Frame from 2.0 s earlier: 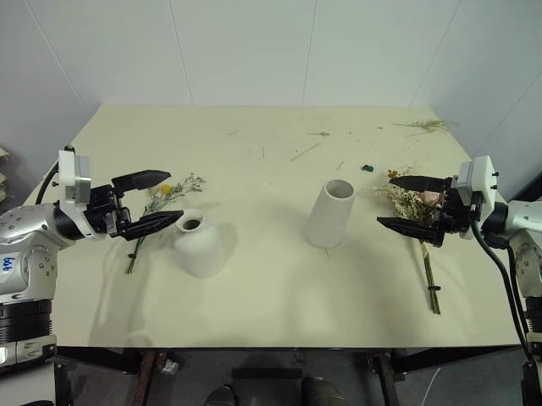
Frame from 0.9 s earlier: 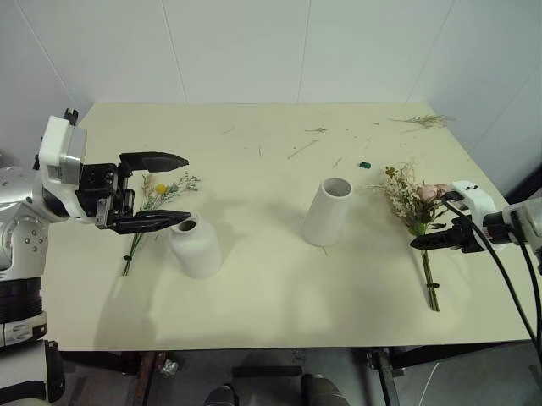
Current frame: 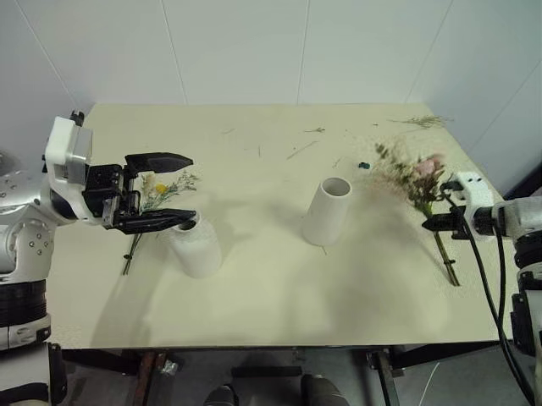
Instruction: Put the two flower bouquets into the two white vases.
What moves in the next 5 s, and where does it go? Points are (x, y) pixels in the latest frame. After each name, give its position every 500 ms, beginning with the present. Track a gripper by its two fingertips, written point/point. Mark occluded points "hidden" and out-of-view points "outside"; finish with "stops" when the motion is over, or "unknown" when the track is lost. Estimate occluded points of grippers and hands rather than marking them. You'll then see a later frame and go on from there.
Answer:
pink rose bouquet: (421, 195) (453, 55) (404, 54) (399, 54) (397, 51) (393, 52) (394, 62) (388, 71) (381, 95) (375, 121) (350, 134)
left gripper: (194, 162)/(196, 213) (211, 161)/(215, 205) (216, 157)/(222, 199) (210, 157)/(219, 198) (207, 154)/(217, 195) (205, 153)/(216, 195) (204, 153)/(215, 195) (204, 152)/(215, 193) (200, 151)/(212, 191) (186, 154)/(200, 193) (162, 163)/(178, 200)
right gripper: (426, 220)/(422, 225) (420, 93)/(415, 100) (369, 95)/(364, 101) (363, 97)/(358, 103) (363, 90)/(357, 96) (359, 92)/(353, 98) (357, 106)/(351, 111) (351, 117)/(346, 123) (350, 135)/(337, 144) (357, 140)/(334, 160) (356, 145)/(327, 178)

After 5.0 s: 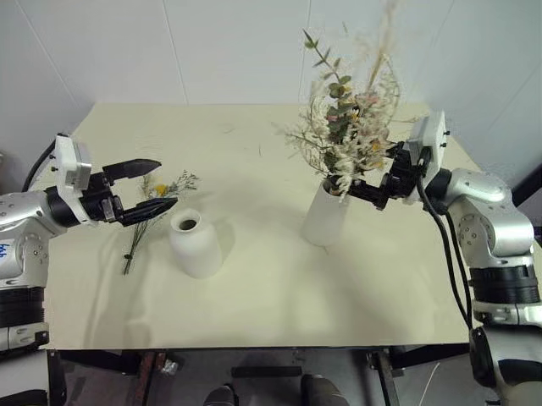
pink rose bouquet: (350, 134) (356, 142) (363, 150) (367, 156) stops
thin bouquet with yellow flower: (156, 211) (156, 211) (156, 211) (156, 211) (156, 211) (156, 211) (156, 211) (156, 211) (161, 210) (176, 212) (172, 106)
left gripper: (162, 163)/(178, 200) (152, 166)/(170, 200) (143, 169)/(162, 200) (124, 174)/(147, 201) (106, 200)/(130, 220) (105, 213)/(129, 230) (116, 228)/(137, 240) (138, 240)/(152, 247) (157, 248)/(165, 250) (150, 246)/(152, 249) (172, 172)/(174, 175)
right gripper: (356, 145)/(327, 178) (375, 151)/(350, 189) (395, 157)/(374, 199) (408, 166)/(391, 210) (398, 184)/(388, 229) (375, 197)/(370, 251) (369, 193)/(364, 248) (373, 195)/(369, 248) (374, 196)/(371, 248) (374, 196)/(370, 248) (375, 193)/(369, 244)

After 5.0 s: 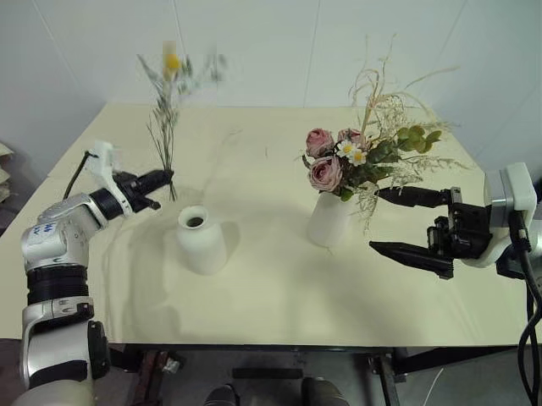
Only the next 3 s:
thin bouquet with yellow flower: (172, 106) (157, 55) (163, 79) (173, 96) (185, 122) (198, 148) (203, 158)
left gripper: (172, 172)/(174, 175) (186, 131)/(188, 142) (188, 168)/(189, 178) (194, 185)/(196, 194) (187, 193)/(192, 208) (180, 201)/(188, 223) (171, 209)/(179, 234)
right gripper: (375, 193)/(369, 244) (375, 190)/(365, 238) (376, 195)/(365, 239) (378, 190)/(364, 234) stops

